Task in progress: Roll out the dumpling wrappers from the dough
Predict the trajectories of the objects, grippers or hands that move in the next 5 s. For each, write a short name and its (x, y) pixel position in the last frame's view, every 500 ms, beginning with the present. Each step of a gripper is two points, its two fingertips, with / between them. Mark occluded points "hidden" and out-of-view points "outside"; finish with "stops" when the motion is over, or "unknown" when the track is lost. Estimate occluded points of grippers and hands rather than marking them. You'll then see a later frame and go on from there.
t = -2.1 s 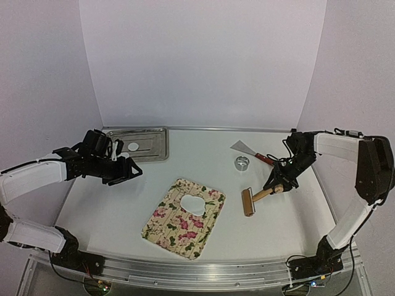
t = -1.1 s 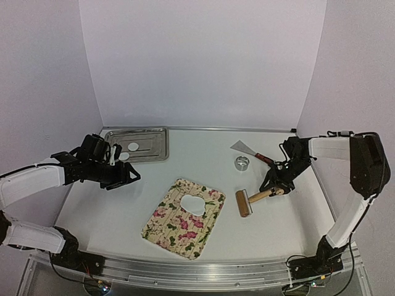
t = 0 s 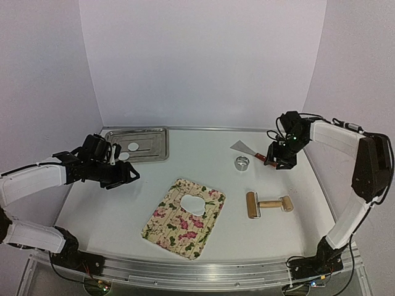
metal ring cutter: (242, 163) (242, 163) (242, 163) (242, 163) (242, 163) (228, 173) (200, 203) (192, 204) stops
left gripper: (140, 175)/(139, 178) (140, 167)/(139, 169) (138, 164)/(137, 167) (138, 165)/(138, 167) (140, 166)/(140, 169) (155, 174)/(154, 177) (167, 180)/(165, 184) (170, 187)/(162, 194) (172, 190)/(164, 196) (173, 192)/(166, 197) (176, 192)/(170, 197)
right gripper: (265, 164)/(277, 169) (246, 166)/(256, 170) (245, 159)/(253, 164) (244, 159)/(251, 163) (244, 160)/(248, 164) (231, 170)/(234, 173) (202, 199)/(205, 202) (191, 199)/(194, 202) stops

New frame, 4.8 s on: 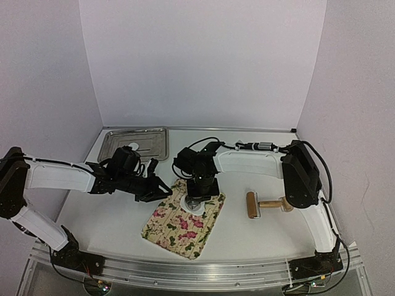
left gripper: (173, 192)/(167, 197) (181, 192)/(177, 197) (186, 193)/(182, 198) (188, 197)/(184, 200) (188, 197)/(184, 200) (188, 197)/(184, 200) (189, 197)/(185, 200) stops

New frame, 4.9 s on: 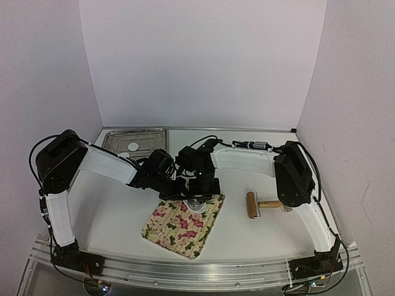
left gripper: (191, 195)/(187, 199) (191, 195)/(187, 199) (189, 195)/(186, 198) (184, 196)/(178, 199) (180, 196)/(174, 200) (186, 199)/(181, 203) (185, 195)/(182, 198) (185, 193)/(182, 196) (185, 191)/(183, 194) (187, 190)/(185, 193) (190, 189)/(188, 192)

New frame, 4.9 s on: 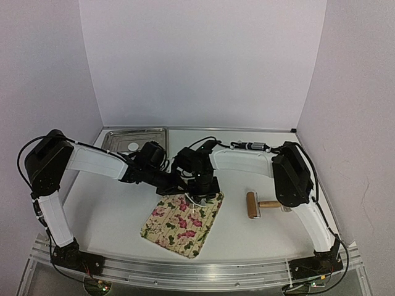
metal ring cutter: (195, 200) (195, 199) (195, 199) (195, 199) (195, 199) (195, 199) (195, 199) (195, 199) (194, 200) (188, 194) (184, 191)
flat white dough sheet: (197, 198) (202, 199) (206, 198) (193, 190) (175, 211) (162, 225) stops
small round dough wrapper: hidden (195, 200) (195, 200) (195, 200) (195, 200) (195, 200) (195, 200) (195, 200) (194, 201) (188, 195) (184, 195)
left gripper: (189, 189)/(187, 192) (195, 188)/(193, 190) (202, 186)/(200, 188) (188, 179)/(187, 181) (172, 201)/(170, 203) (157, 207)/(155, 210) (151, 192)/(144, 197) (154, 187)/(140, 194) (161, 181)/(148, 188) (175, 183)/(163, 190) (185, 187)/(173, 192)
right gripper: (194, 197)/(197, 200) (197, 192)/(206, 194) (205, 186)/(215, 186) (216, 168)/(229, 169) (217, 171)/(230, 171) (211, 179)/(223, 178) (200, 191)/(209, 190) (197, 195)/(205, 195) (196, 196)/(200, 198) (190, 190)/(193, 193) (186, 187)/(189, 190)

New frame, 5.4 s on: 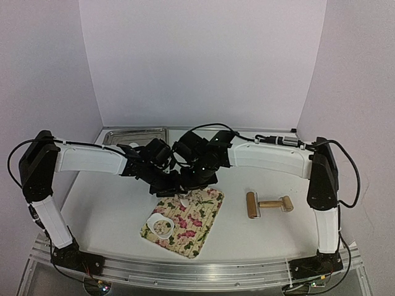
metal ring cutter: (184, 192) (190, 192) (213, 186) (234, 181) (238, 187) stops
small round dough wrapper: (184, 201) (173, 202) stops
metal scraper with red-brown handle: hidden hidden hidden (254, 154) (254, 154) (254, 154) (254, 154) (253, 152) (250, 146) (247, 139) (221, 141)
left gripper: (186, 192)/(175, 195) (185, 186)/(177, 189) (172, 177)/(165, 182) (157, 177)/(143, 186) (157, 176)/(143, 186) (156, 175)/(142, 185) (155, 174)/(140, 184) (153, 175)/(139, 185) (155, 169)/(142, 180) (157, 164)/(144, 176) (171, 155)/(160, 169)
right gripper: (186, 188)/(189, 191) (191, 188)/(194, 190) (212, 181)/(215, 184) (235, 175)/(239, 178) (241, 181)/(248, 183) (251, 170)/(265, 171) (266, 158)/(281, 160) (265, 164)/(278, 164) (260, 160)/(269, 161) (255, 156)/(260, 158) (227, 160)/(230, 162)

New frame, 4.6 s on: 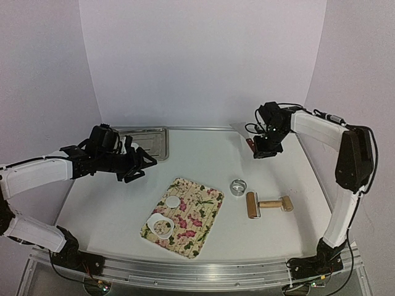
metal scraper with red-brown handle: (246, 138) (212, 143) (185, 146) (177, 154) (174, 160) (172, 161) (171, 161) (168, 158) (165, 153) (162, 148) (157, 140)
left gripper: (157, 162)/(145, 175) (176, 153)/(166, 167) (190, 146)/(182, 161) (181, 136)/(173, 151) (175, 136)/(167, 151) (173, 140)/(165, 155) (170, 144)/(163, 160) (164, 141)/(159, 153) (157, 137)/(154, 144) (149, 132)/(149, 135) (140, 127)/(140, 130)
right gripper: (254, 155)/(257, 157) (217, 162)/(221, 164) (187, 167)/(191, 169) (184, 177)/(189, 176) (184, 180)/(189, 178) (185, 181)/(189, 178) (185, 182)/(189, 178) (181, 173)/(191, 173) (178, 162)/(193, 167) (175, 149)/(196, 159) (171, 141)/(185, 156)

